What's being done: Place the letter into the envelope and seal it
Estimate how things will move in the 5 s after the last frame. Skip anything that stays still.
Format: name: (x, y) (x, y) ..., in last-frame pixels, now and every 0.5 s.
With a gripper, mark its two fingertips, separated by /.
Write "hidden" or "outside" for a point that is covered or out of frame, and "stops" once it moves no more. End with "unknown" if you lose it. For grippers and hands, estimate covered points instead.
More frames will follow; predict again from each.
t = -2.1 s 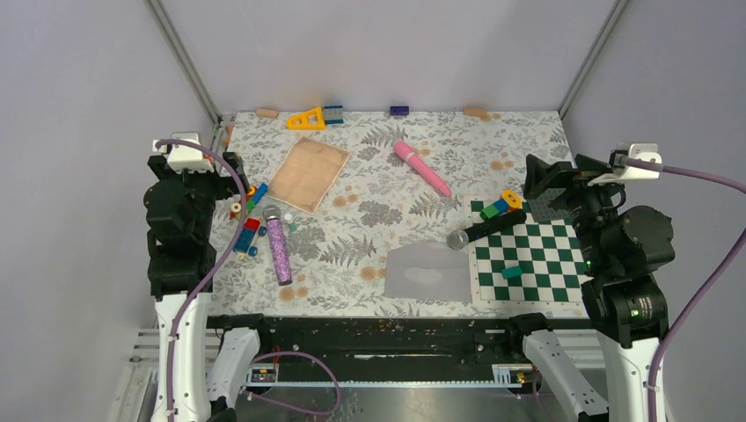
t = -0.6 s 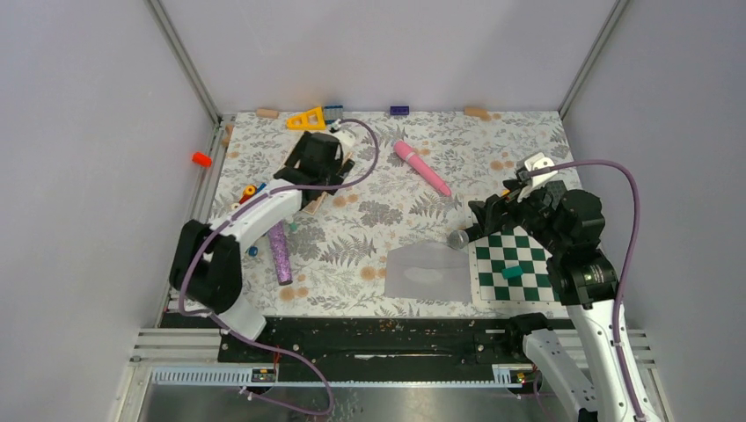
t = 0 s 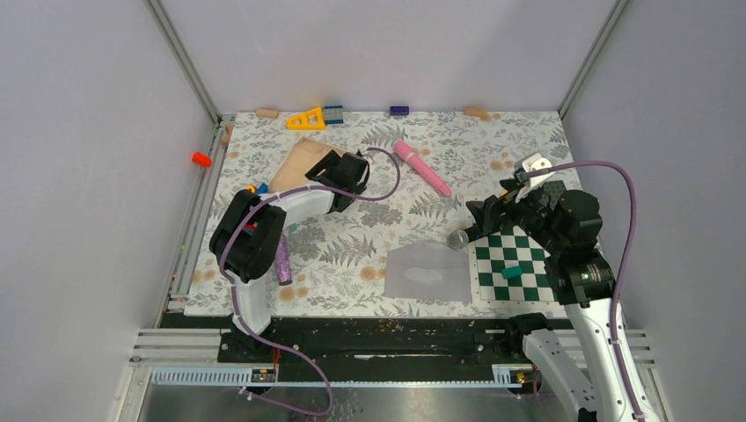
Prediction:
tan folded letter sheet: (309, 175) (309, 175) (309, 175) (309, 175) (309, 175) (308, 174) (306, 173) (303, 170) (305, 166) (308, 162) (315, 159)
robot's left gripper: (312, 174)/(333, 196) (315, 178)/(332, 198) (313, 177)/(329, 195) (312, 178)/(327, 195) (310, 179)/(323, 195) (309, 179)/(321, 194) (310, 182)/(319, 193) (313, 187)/(315, 189) (314, 188)/(314, 188) (316, 179)/(316, 180) (321, 160)/(321, 160)

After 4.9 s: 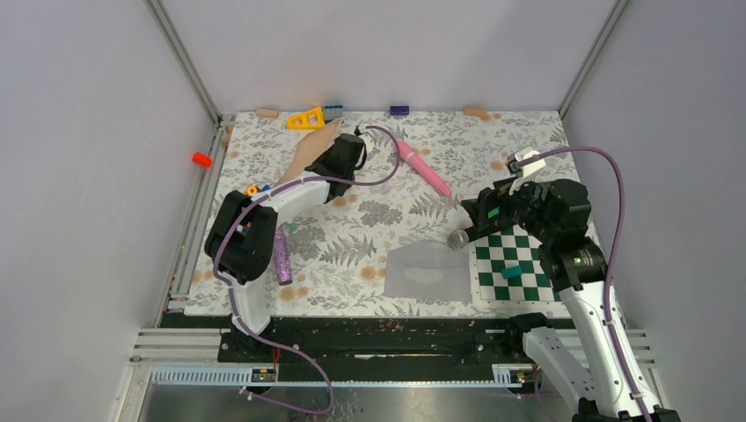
tan folded letter sheet: (310, 159) (350, 162) (373, 186) (386, 189) (381, 191) (380, 191) (380, 192) (380, 193) (385, 185) (402, 161) (418, 136)
robot's left gripper: (320, 160)/(320, 160) (343, 168)/(343, 168) (367, 187)/(367, 187) (371, 204)/(371, 204) (371, 209)/(371, 209) (374, 212)/(374, 213) (379, 211)/(379, 211) (382, 213)/(382, 214) (384, 215)/(385, 216) (370, 190)/(390, 220) (307, 138)/(340, 164)
robot's right gripper: (462, 200)/(492, 183) (460, 197)/(489, 182) (450, 178)/(476, 176) (440, 179)/(459, 191) (432, 176)/(448, 191) (415, 180)/(430, 196) (404, 184)/(419, 200) (402, 184)/(417, 198) (406, 189)/(409, 192) (411, 178)/(411, 178) (429, 142)/(429, 142)

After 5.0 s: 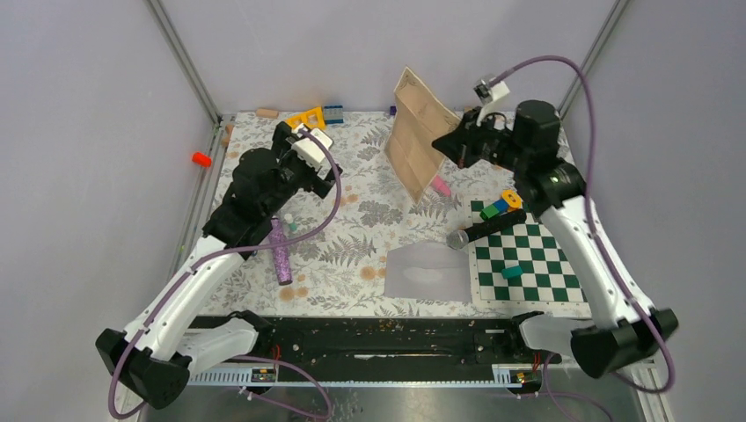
tan folded letter sheet: (420, 134) (422, 155) (423, 175) (419, 191) (416, 206) (411, 208) (406, 205) stops
robot's left gripper: (307, 138)/(339, 165) (308, 156)/(336, 182) (311, 157)/(337, 186) (327, 161)/(349, 189) (353, 178)/(363, 212) (364, 196)/(366, 230) (369, 210)/(369, 222) (367, 211)/(367, 216) stops
robot's right gripper: (433, 142)/(433, 142) (449, 176)/(449, 176) (447, 174)/(447, 174) (446, 181)/(446, 181) (444, 208)/(444, 208) (437, 210)/(437, 210) (435, 206)/(435, 206) (436, 206)/(436, 206) (438, 202)/(438, 202) (439, 198)/(439, 198) (434, 214)/(444, 187)

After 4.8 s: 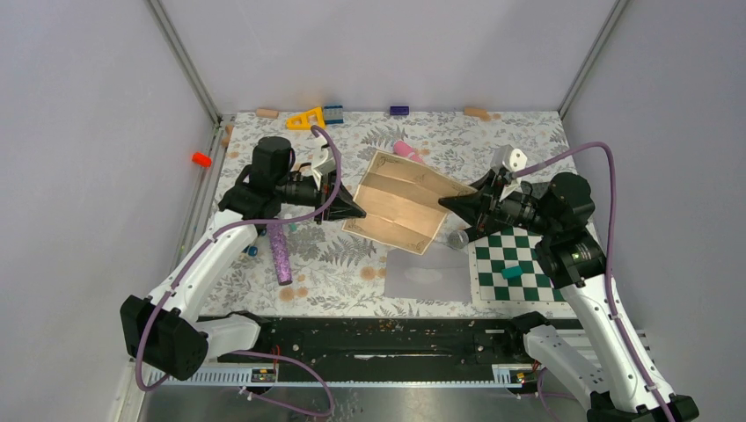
tan folded letter sheet: (406, 202) (397, 209) (387, 212) (395, 239) (394, 247) (393, 247) (394, 247) (396, 247) (398, 247) (403, 259) (404, 259)
robot's left gripper: (367, 213)/(367, 213) (367, 209)/(367, 209) (368, 212)/(368, 212) (378, 237)/(378, 237) (377, 244)/(376, 244) (375, 242)/(375, 243) (375, 233)/(373, 245) (353, 191)/(358, 228) (375, 196)/(378, 234) (399, 213)/(399, 248) (410, 230)/(410, 245)
robot's right gripper: (439, 199)/(441, 195) (432, 227)/(441, 191) (432, 231)/(440, 193) (427, 234)/(432, 199) (424, 248)/(422, 221) (418, 247)/(416, 232) (419, 245)/(419, 245) (420, 241)/(420, 241) (418, 243)/(418, 243) (421, 250)/(421, 250) (421, 249)/(421, 249)

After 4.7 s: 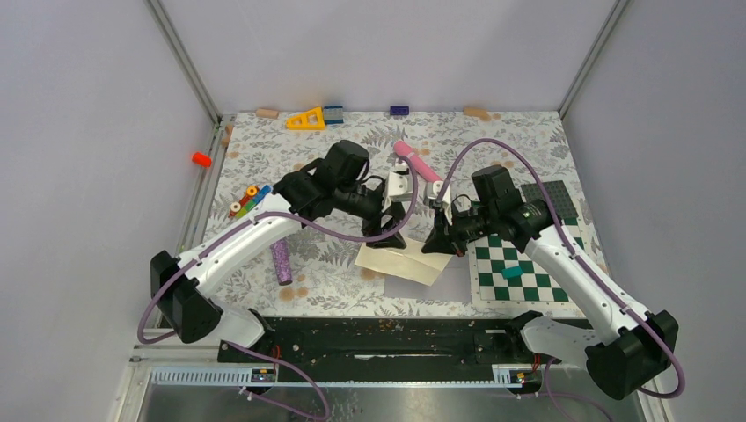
tan folded letter sheet: (404, 260) (404, 259) (405, 259) (406, 257) (408, 250) (407, 248) (406, 245) (404, 241) (406, 236) (406, 244) (406, 253)
robot's left gripper: (407, 220)/(407, 246) (410, 238)/(410, 239) (407, 240)/(407, 240) (399, 231)/(399, 232) (390, 220)/(390, 233) (386, 217)/(387, 232) (382, 222)/(382, 232) (384, 225)/(383, 237) (384, 232)/(384, 232) (384, 227)/(384, 227) (385, 244)/(385, 244)
robot's right gripper: (421, 250)/(421, 250) (422, 249)/(422, 249) (423, 250)/(423, 250) (424, 250)/(424, 250) (426, 249)/(426, 249) (426, 250)/(426, 250) (428, 247)/(428, 247) (426, 238)/(426, 238) (427, 232)/(427, 232) (423, 250)/(429, 221) (420, 245)/(423, 226)

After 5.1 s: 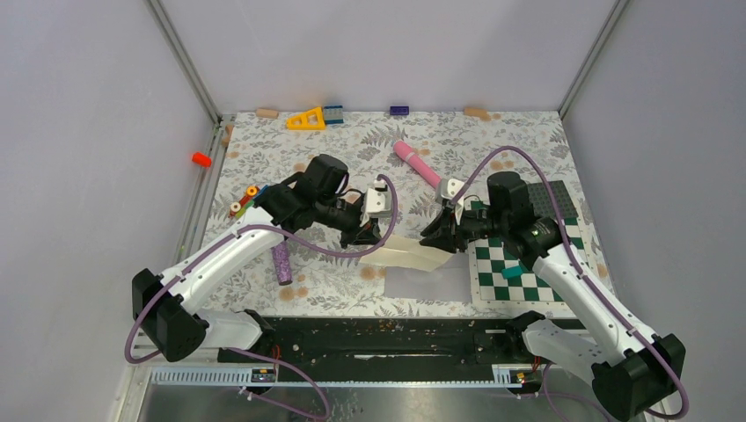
robot's left gripper: (385, 244)/(385, 244) (386, 242)/(386, 242) (384, 238)/(384, 239) (382, 236)/(382, 236) (381, 235)/(381, 236) (381, 235)/(381, 235) (381, 237)/(381, 237) (383, 242)/(383, 242) (384, 242)/(384, 243) (386, 213)/(388, 249) (388, 214)/(389, 251)
robot's right gripper: (420, 241)/(421, 234) (421, 252)/(424, 231) (427, 257)/(429, 238) (434, 261)/(436, 236) (440, 261)/(441, 240) (443, 253)/(443, 248) (434, 263)/(437, 229) (426, 257)/(428, 236) (425, 254)/(425, 254) (427, 264)/(427, 264) (422, 248)/(422, 248)

